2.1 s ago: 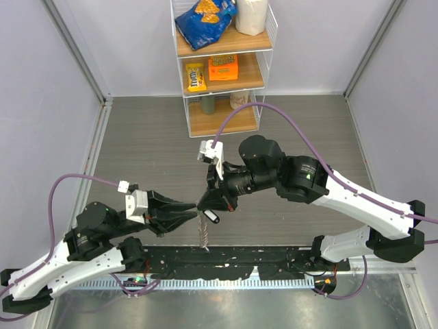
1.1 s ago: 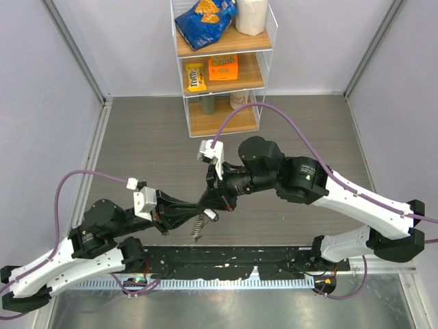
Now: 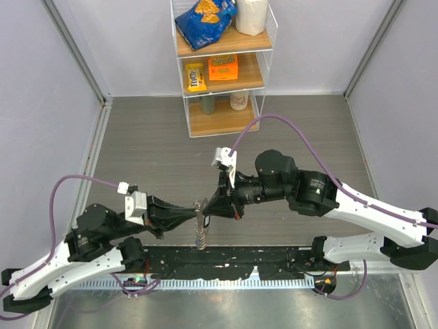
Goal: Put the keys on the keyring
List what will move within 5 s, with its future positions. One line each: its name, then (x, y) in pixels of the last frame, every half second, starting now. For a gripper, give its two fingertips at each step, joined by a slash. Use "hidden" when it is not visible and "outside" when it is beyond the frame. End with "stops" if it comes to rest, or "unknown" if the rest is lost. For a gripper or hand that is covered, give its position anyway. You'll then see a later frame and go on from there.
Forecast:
key with black tag: (206, 219) (203, 224) (198, 222) (198, 219) (199, 219) (199, 218) (200, 220) (200, 225) stops
key with blue tag: hidden (203, 237) (198, 240) (198, 244) (199, 248) (202, 249) (202, 250) (199, 253) (198, 256) (198, 257) hidden
robot's left gripper: (196, 210)/(196, 210) (193, 212)/(193, 212) (188, 210)/(188, 211) (187, 210)/(187, 210) (188, 210)/(188, 210) (189, 212)/(189, 212) (188, 213)/(188, 213) stops
robot's right gripper: (203, 212)/(203, 212) (201, 217)/(201, 216) (199, 219)/(200, 216) (204, 215)/(205, 206) (204, 220)/(203, 205) (204, 226)/(200, 211) (201, 223)/(199, 208) (202, 221)/(199, 208) (196, 221)/(193, 210) (193, 221)/(191, 211) (191, 218)/(191, 217)

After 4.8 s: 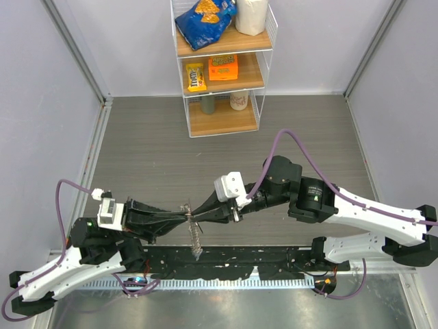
large metal keyring plate: (194, 230) (196, 227) (199, 232) (199, 239) (201, 246) (203, 248) (210, 252) (212, 253) (212, 249) (211, 245) (210, 239)
key with black tag: (198, 227) (201, 226) (207, 231) (209, 237) (209, 241) (209, 241) (208, 241) (208, 242) (206, 240) (203, 239) (202, 233)
key with blue tag: (197, 258) hidden (202, 256) (201, 263) (207, 274) (209, 276) (207, 278) (210, 280) (213, 278) (215, 276) (214, 263)
robot's left gripper: (186, 215)/(186, 215) (187, 215)/(187, 221) (187, 213)/(186, 232) (196, 219)/(196, 234) (194, 225)/(194, 234) (197, 229)/(197, 234) (198, 233)/(197, 237) (198, 236)/(198, 236) (197, 229)/(197, 229) (193, 234)/(193, 234) (191, 225)/(191, 225)
robot's right gripper: (192, 220)/(191, 215) (193, 220)/(193, 219) (202, 225)/(202, 225) (198, 231)/(198, 231) (198, 234)/(198, 233) (199, 235)/(199, 235) (196, 232)/(196, 232) (197, 233)/(197, 232) (200, 232)/(199, 220) (199, 218)/(200, 206) (203, 226)/(203, 214)

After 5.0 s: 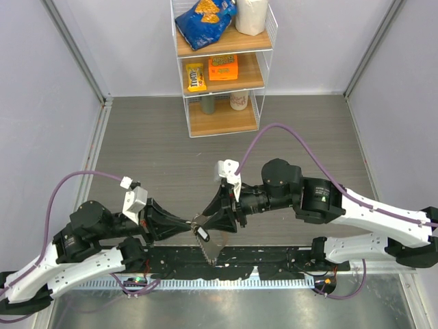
large metal keyring plate: (210, 239) (208, 235) (208, 235) (207, 235) (206, 235) (204, 236) (202, 239) (201, 239) (197, 239) (197, 235) (205, 226)
key with black tag: (202, 233) (200, 228) (201, 229) (202, 229) (202, 228) (202, 227) (203, 232) (203, 233) (200, 236) (201, 237) (211, 236)
key with blue tag: (214, 263) (216, 263) (215, 263) (215, 264) (215, 263) (213, 260) (208, 261) (208, 262) (203, 265) (206, 256) (222, 235)
robot's right gripper: (203, 226)/(203, 214) (199, 228)/(199, 217) (195, 229)/(195, 219) (194, 227)/(194, 217) (196, 226)/(196, 214) (193, 227)/(193, 216) (191, 223)/(191, 222) (193, 226)/(193, 225) (195, 228)/(195, 228) (196, 229)/(196, 229) (207, 227)/(207, 226)

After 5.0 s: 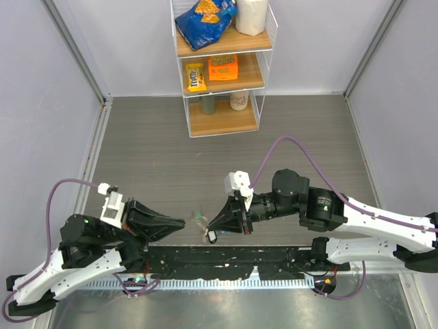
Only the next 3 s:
large metal keyring plate: (205, 225) (205, 223) (209, 213) (214, 198) (217, 196) (227, 197) (226, 202)
key with black tag: (211, 236) (212, 228) (213, 213) (215, 195) (224, 191) (241, 189) (246, 185)
key with blue tag: (223, 232) hidden hidden (214, 205) (209, 204) (215, 212) (216, 218)
key with green tag: (198, 215) (196, 216) (199, 208) (206, 192) hidden hidden (235, 178)
robot's left gripper: (184, 222)/(184, 222) (182, 221)/(182, 221) (183, 202)/(185, 219) (175, 196)/(183, 219) (175, 196)/(184, 218) (177, 196)/(187, 218) (177, 193)/(189, 214)
robot's right gripper: (208, 227)/(208, 226) (213, 225)/(213, 225) (208, 202)/(208, 202) (214, 190)/(214, 189) (226, 181)/(226, 180) (241, 186)/(247, 184) (242, 172)/(264, 167)

